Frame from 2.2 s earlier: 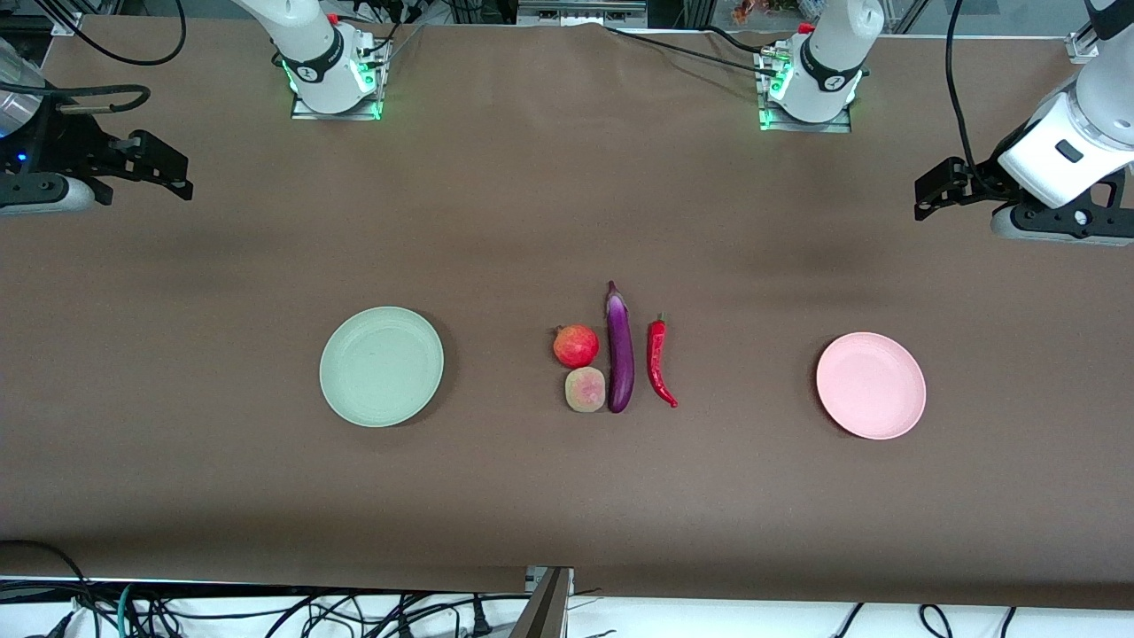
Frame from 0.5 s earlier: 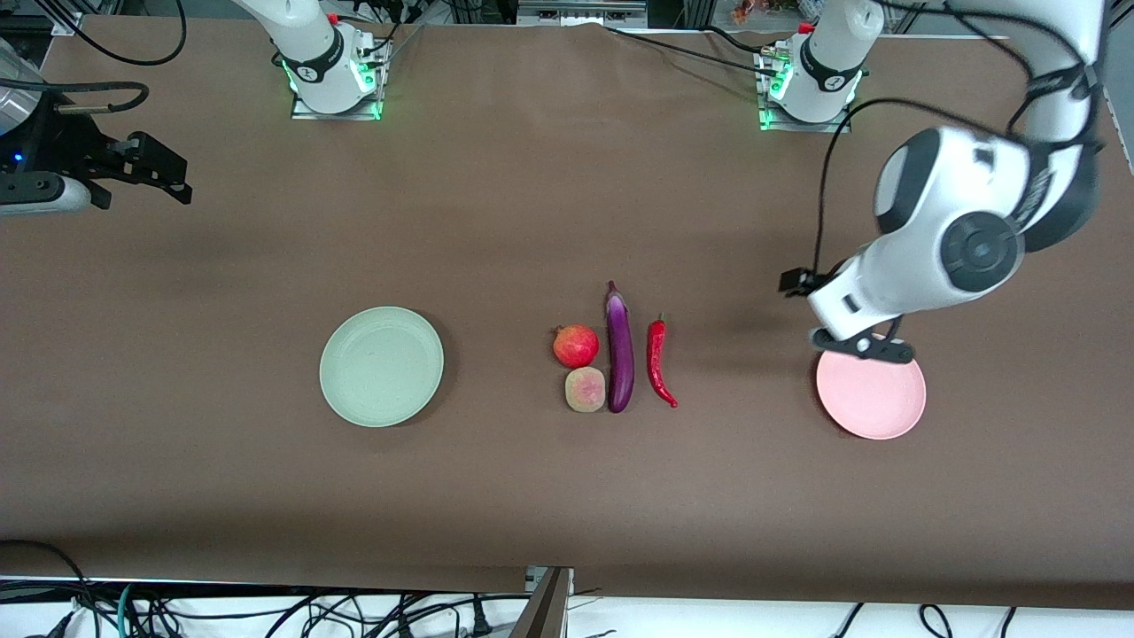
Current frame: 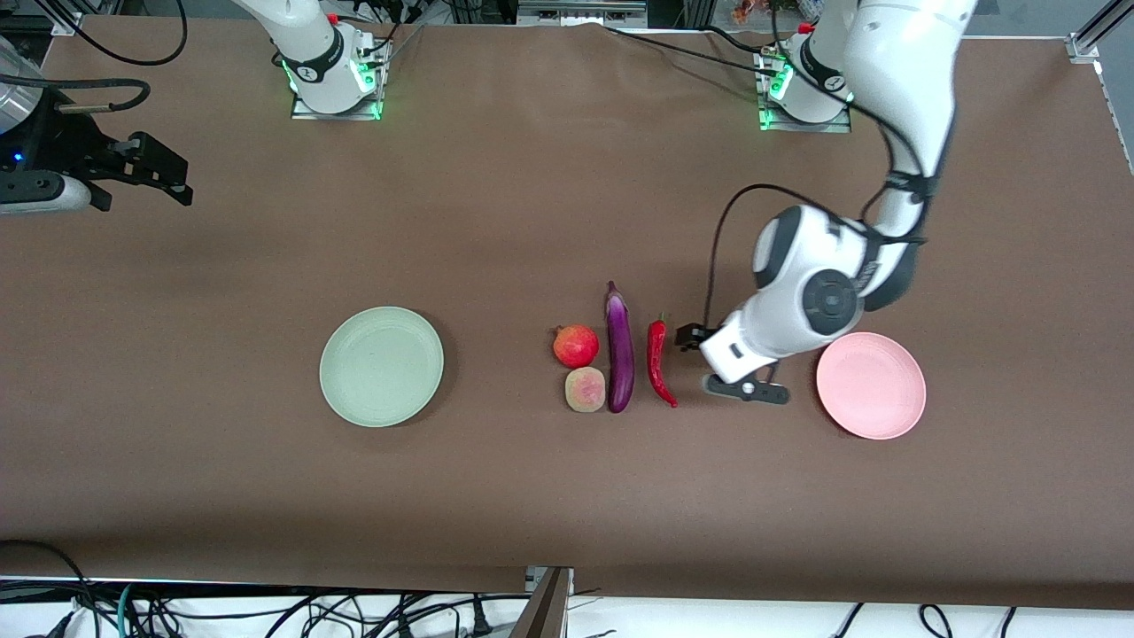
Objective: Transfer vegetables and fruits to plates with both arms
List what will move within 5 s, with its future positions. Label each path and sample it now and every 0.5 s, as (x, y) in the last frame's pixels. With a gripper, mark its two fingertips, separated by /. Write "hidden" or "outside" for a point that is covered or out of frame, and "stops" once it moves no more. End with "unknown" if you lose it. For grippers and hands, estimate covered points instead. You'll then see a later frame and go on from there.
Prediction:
red chili pepper: (659, 363) (659, 363) (659, 363) (687, 373) (778, 380) (873, 387) (890, 393) stops
robot's left gripper: (680, 346)/(727, 355) (645, 341)/(691, 350) (642, 343)/(683, 350) (652, 345)/(662, 347) (771, 361)/(783, 362) (886, 375)/(898, 377) (864, 372)/(894, 378) (833, 369)/(882, 381) (766, 353)/(811, 368) (719, 354)/(760, 368) (697, 355)/(738, 371)
robot's right gripper: (114, 205)/(188, 200) (113, 207)/(188, 202) (112, 210)/(187, 205) (125, 222)/(201, 215) (130, 222)/(204, 215) (170, 219)/(242, 209) (275, 235)/(339, 225) (431, 282)/(487, 285) (535, 323)/(584, 322) (552, 343)/(600, 336) (549, 351)/(595, 342)

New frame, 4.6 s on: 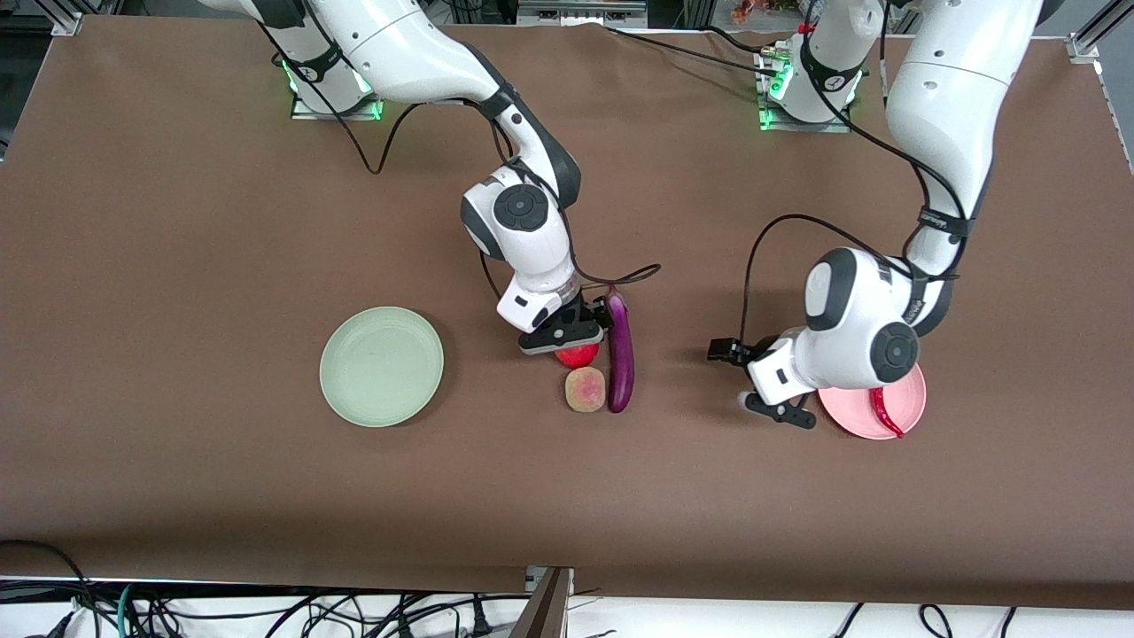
purple eggplant: (618, 349) (618, 349) (618, 349) (618, 349) (614, 349) (616, 349) (664, 348) (783, 334) (834, 340) (859, 354) (881, 366)
red pomegranate: (576, 346) (576, 346) (570, 351) (521, 349) (437, 353) (368, 352) (374, 329) (375, 332) stops
robot's left gripper: (709, 355)/(751, 370) (697, 355)/(739, 371) (696, 356)/(738, 372) (674, 351)/(717, 365) (591, 342)/(635, 348) (599, 359)/(624, 362) (651, 366)/(670, 369) (777, 350)/(798, 352) (860, 361)/(881, 365) (843, 362)/(884, 371) (829, 361)/(880, 370)
robot's right gripper: (551, 346)/(598, 338) (549, 351)/(595, 342) (549, 353)/(591, 346) (503, 350)/(547, 340) (364, 361)/(409, 346) (339, 362)/(386, 349) (349, 347)/(398, 337) (350, 327)/(401, 319) (430, 316)/(481, 319) (528, 379)/(575, 385) (555, 404)/(601, 402)

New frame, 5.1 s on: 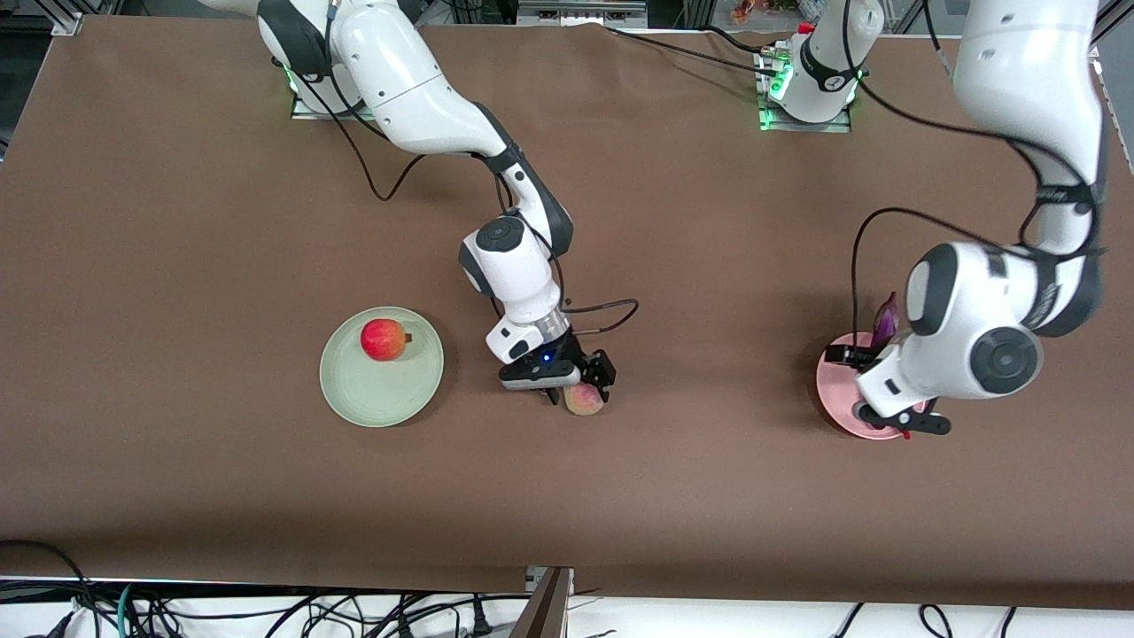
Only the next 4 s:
yellow-pink peach: (583, 395) (574, 400) (540, 398) (431, 375) hidden hidden (397, 396) stops
robot's left gripper: (833, 357)/(885, 365) (901, 294)/(968, 303) (931, 258)/(1006, 263) (919, 254)/(994, 259) (946, 248)/(1019, 248) (935, 223)/(1008, 225) stops
robot's right gripper: (557, 402)/(604, 399) (563, 401)/(602, 396) (536, 408)/(574, 404) (404, 381)/(444, 373) (367, 366)/(406, 359) (340, 382)/(391, 374) (314, 349)/(370, 342) (217, 216)/(281, 208) (159, 184)/(226, 174)

